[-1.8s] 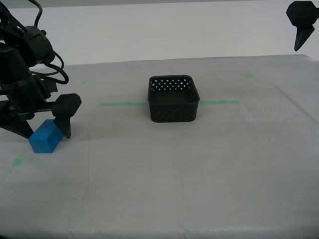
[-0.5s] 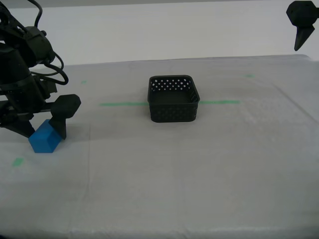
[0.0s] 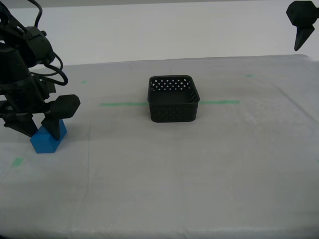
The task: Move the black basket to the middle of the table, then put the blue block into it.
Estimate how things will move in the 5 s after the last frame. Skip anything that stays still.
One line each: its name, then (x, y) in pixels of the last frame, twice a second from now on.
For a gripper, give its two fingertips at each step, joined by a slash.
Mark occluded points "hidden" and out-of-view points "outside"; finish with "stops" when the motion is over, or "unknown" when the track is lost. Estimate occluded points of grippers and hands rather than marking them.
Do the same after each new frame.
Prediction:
blue block: (48, 136) (48, 134) (50, 126) (60, 93) (79, 74) (103, 62) (139, 63) (163, 70) (170, 76) (171, 80) (172, 87)
left gripper: (36, 138)/(58, 140) (35, 136)/(58, 138) (37, 128)/(60, 129) (48, 95)/(70, 97) (68, 75)/(89, 77) (93, 63)/(113, 65) (130, 64)/(147, 66) (155, 71)/(171, 73) (162, 77)/(178, 79) (159, 73)/(178, 74) (152, 61)/(177, 62)

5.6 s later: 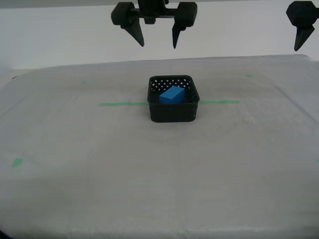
left gripper: (143, 46)/(174, 48) (98, 44)/(131, 42) (61, 45)/(97, 40) (52, 46)/(87, 41) (48, 46)/(83, 41) stops

